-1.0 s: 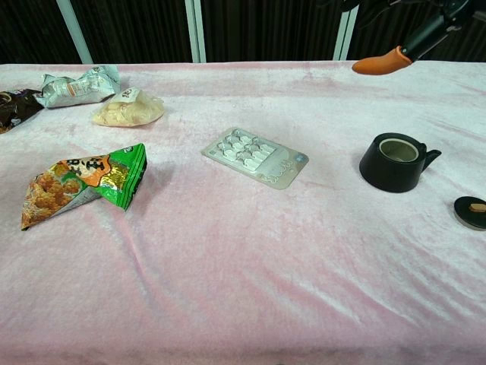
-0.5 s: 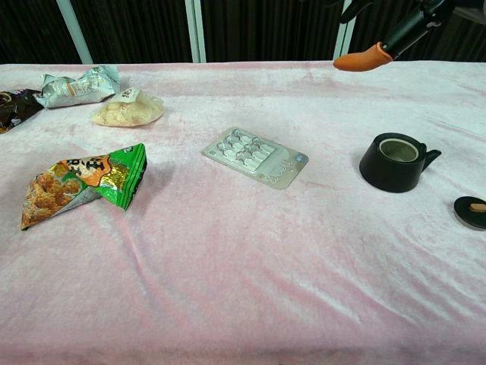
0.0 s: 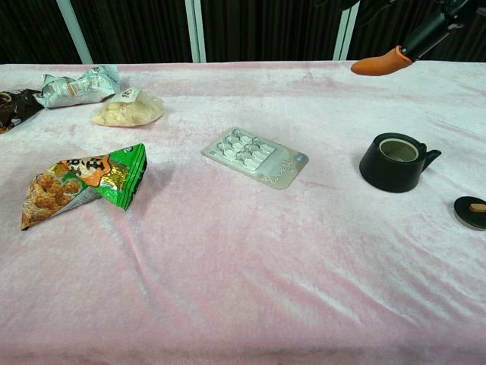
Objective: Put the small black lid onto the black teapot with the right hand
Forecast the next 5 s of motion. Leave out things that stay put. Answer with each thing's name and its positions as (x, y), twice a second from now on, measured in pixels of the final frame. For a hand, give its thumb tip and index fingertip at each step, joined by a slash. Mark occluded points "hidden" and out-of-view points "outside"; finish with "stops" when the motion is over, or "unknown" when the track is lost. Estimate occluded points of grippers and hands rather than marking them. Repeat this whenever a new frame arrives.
five-fingered robot hand: (352, 68)/(315, 5) (422, 90)/(387, 27) (484, 179)/(479, 125) (484, 199)/(481, 173) (481, 208)/(481, 191) (479, 210)/(481, 198) (479, 210)/(481, 200) (478, 210)/(478, 200) (476, 210)/(476, 200) (475, 210)/(474, 200) (473, 210)/(472, 200)

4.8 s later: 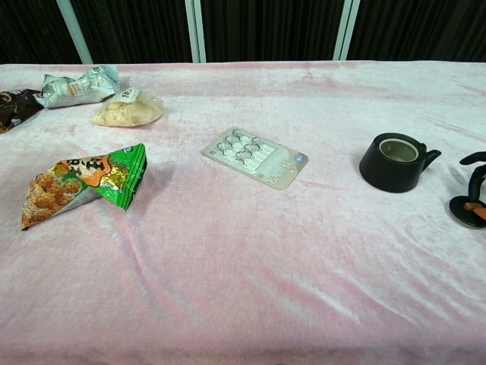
small black lid with wooden knob: (472, 212) (469, 212) (462, 167) (434, 128) (396, 120) (396, 132) (401, 138) (404, 144) (400, 148) (396, 150) (395, 151)
five-fingered robot hand: (475, 210)/(473, 200) (472, 210)/(470, 201) (467, 163)/(466, 154) (439, 124)/(437, 116) (399, 115)/(398, 108) (398, 127)/(397, 121) (403, 133)/(402, 127) (406, 138)/(405, 132) (402, 142)/(402, 137) (398, 147)/(397, 141) (397, 149)/(392, 137)

